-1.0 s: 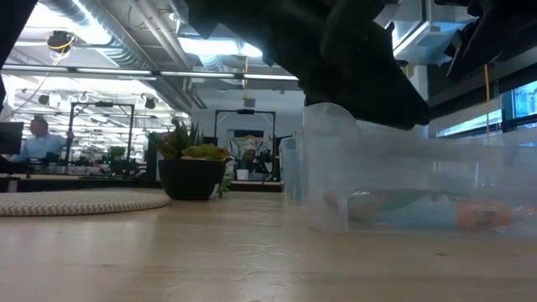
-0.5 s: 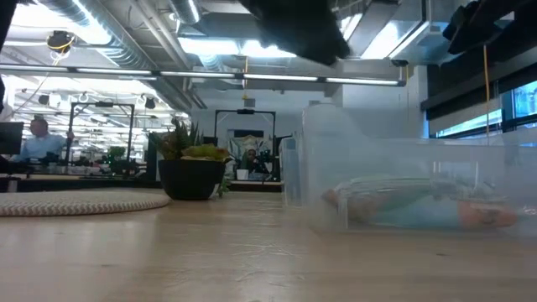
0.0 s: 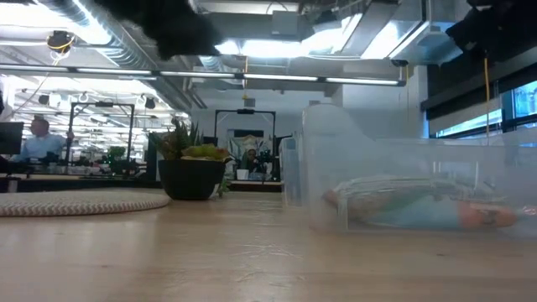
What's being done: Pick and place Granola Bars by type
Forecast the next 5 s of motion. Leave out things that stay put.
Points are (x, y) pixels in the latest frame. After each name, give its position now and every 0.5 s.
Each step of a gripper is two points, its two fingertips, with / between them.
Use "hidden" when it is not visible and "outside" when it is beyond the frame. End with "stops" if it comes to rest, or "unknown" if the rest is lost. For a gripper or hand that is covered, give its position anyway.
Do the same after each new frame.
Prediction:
robot's left gripper: (227, 52)/(229, 42) (163, 79)/(163, 70) (136, 86)/(136, 78) (135, 85)/(133, 74) (136, 101)/(138, 94) (144, 95)/(145, 85) (148, 73)/(146, 61) (145, 96)/(144, 86) stops
robot's right gripper: (467, 6)/(447, 35) (455, 16)/(440, 40) (453, 26)/(441, 47) (444, 39)/(430, 60) (446, 55)/(432, 74) (437, 71)/(426, 88) (436, 76)/(425, 92) stops

